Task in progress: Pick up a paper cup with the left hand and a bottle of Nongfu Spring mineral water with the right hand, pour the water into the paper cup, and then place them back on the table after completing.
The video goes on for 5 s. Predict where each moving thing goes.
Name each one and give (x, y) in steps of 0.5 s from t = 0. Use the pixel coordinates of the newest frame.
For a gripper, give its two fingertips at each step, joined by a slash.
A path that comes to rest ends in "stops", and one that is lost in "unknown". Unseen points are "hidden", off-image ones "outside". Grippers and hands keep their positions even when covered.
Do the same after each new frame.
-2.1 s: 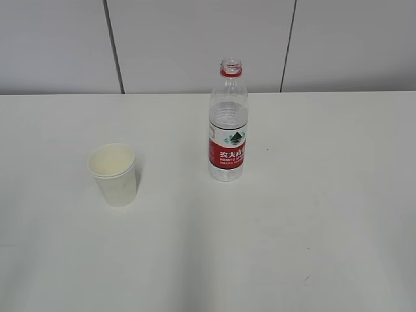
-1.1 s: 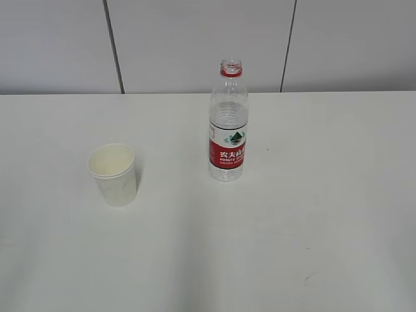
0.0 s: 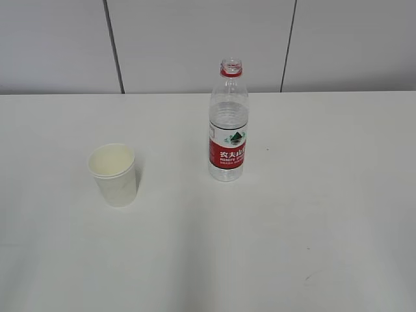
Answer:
robot's left gripper: outside outside outside outside outside outside outside outside outside outside outside/(17, 137)
robot's right gripper: outside outside outside outside outside outside outside outside outside outside (396, 150)/outside

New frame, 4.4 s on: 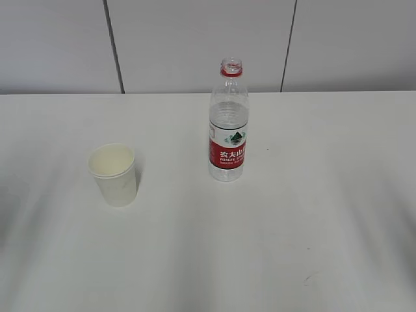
robot's left gripper: outside outside/(13, 133) (10, 149)/(48, 157) (64, 175)/(94, 192) (89, 186)/(116, 202) (105, 171)/(130, 185) (110, 177)/(130, 188) stops
robot's right gripper: outside (402, 151)/outside (363, 147)/(402, 129) (338, 163)/(371, 143) (319, 174)/(349, 153) (316, 171)/(346, 150) (315, 168)/(345, 147) (313, 165)/(342, 144) (279, 157)/(302, 138) (236, 155)/(256, 137) (227, 150)/(246, 135)

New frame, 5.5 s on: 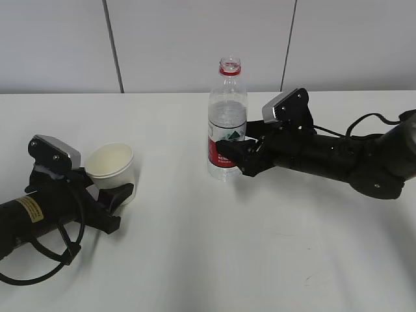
white paper cup: (112, 174) (112, 174) (114, 174) (121, 178) (126, 177) (125, 165) (130, 164) (134, 165) (138, 169) stops
clear water bottle with red label: (227, 123) (223, 120) (218, 119) (211, 122) (204, 123) (198, 116) (196, 104) (192, 99) (189, 95) stops
robot's left gripper: (111, 177)/(129, 187) (111, 177)/(129, 187) (111, 177)/(129, 187) (114, 178)/(132, 189) (130, 181)/(145, 195) (124, 168)/(140, 181) (133, 165)/(148, 179) (136, 165)/(151, 180) (140, 170)/(155, 186) stops
robot's right gripper: (218, 149)/(237, 133) (211, 146)/(229, 130) (211, 142)/(225, 129) (212, 142)/(224, 128) (205, 146)/(212, 126) (204, 133)/(210, 111) (205, 123)/(207, 100) (204, 117)/(204, 93) (199, 106)/(196, 82) (200, 106)/(195, 83) (202, 100)/(195, 76)

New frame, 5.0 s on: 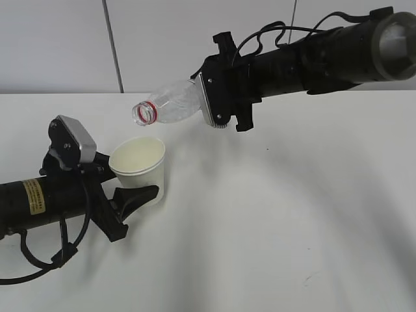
white paper cup: (139, 172) (139, 172) (139, 172) (140, 172) (141, 175) (144, 179) stops
robot's left gripper: (141, 171)/(155, 187) (141, 171)/(155, 187) (141, 171)/(155, 188) (141, 171)/(155, 188) (143, 174)/(156, 192) (145, 177)/(157, 195) stops
robot's right gripper: (202, 101)/(196, 78) (202, 94)/(194, 70) (202, 94)/(193, 71) (202, 94)/(193, 71) stops

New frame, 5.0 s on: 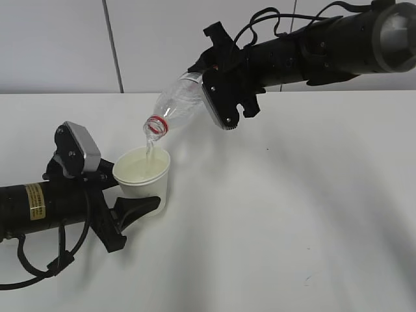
white paper cup: (144, 181) (139, 175) (137, 173) (136, 174) (134, 172) (129, 161) (123, 150) (118, 143) (119, 153) (121, 156) (124, 162)
clear water bottle with red label: (189, 94) (190, 89) (181, 78) (197, 73) (222, 83) (230, 98) (238, 104) (245, 111) (242, 120) (241, 127) (241, 127)
robot's left gripper: (144, 179)/(157, 197) (140, 174)/(154, 191) (138, 172)/(152, 188) (137, 172)/(152, 188) (135, 173)/(151, 187) (127, 157)/(144, 170) (114, 153)/(133, 163) (118, 148)/(136, 159) (119, 157)/(137, 168) (119, 158)/(137, 168) (122, 162)/(140, 173)
robot's right gripper: (204, 91)/(194, 70) (203, 92)/(195, 70) (193, 95)/(195, 72) (203, 86)/(213, 70) (217, 108)/(228, 97) (225, 128)/(237, 117) (233, 133)/(247, 121) (232, 135)/(246, 124) (230, 142)/(243, 130) (231, 148)/(244, 137) (230, 150)/(243, 138)

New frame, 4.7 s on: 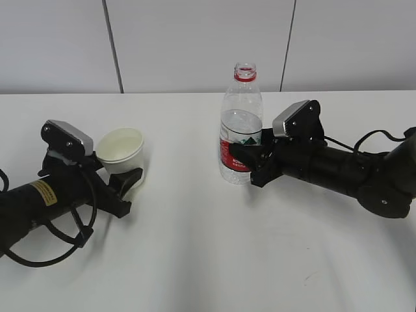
white paper cup: (122, 159) (126, 164) (128, 164) (135, 166) (143, 167) (143, 167) (143, 167) (140, 166) stops
clear water bottle with red label: (241, 128) (241, 127) (243, 125) (246, 126) (249, 127) (251, 125) stops
robot's left gripper: (121, 160)/(139, 171) (125, 166)/(142, 177) (126, 166)/(143, 177) (140, 171)/(157, 182) (141, 169)/(158, 181) (138, 170)/(161, 185) (132, 168)/(155, 184) (106, 169)/(131, 183) (86, 164)/(113, 177) (48, 156)/(79, 163) (17, 153)/(51, 159)
robot's right gripper: (231, 150)/(244, 138) (230, 149)/(243, 138) (231, 147)/(245, 136) (236, 148)/(250, 137) (238, 149)/(252, 138) (237, 150)/(257, 134) (240, 150)/(262, 133) (251, 155)/(275, 140) (263, 157)/(289, 144) (302, 145)/(330, 136) (353, 139)/(384, 136)

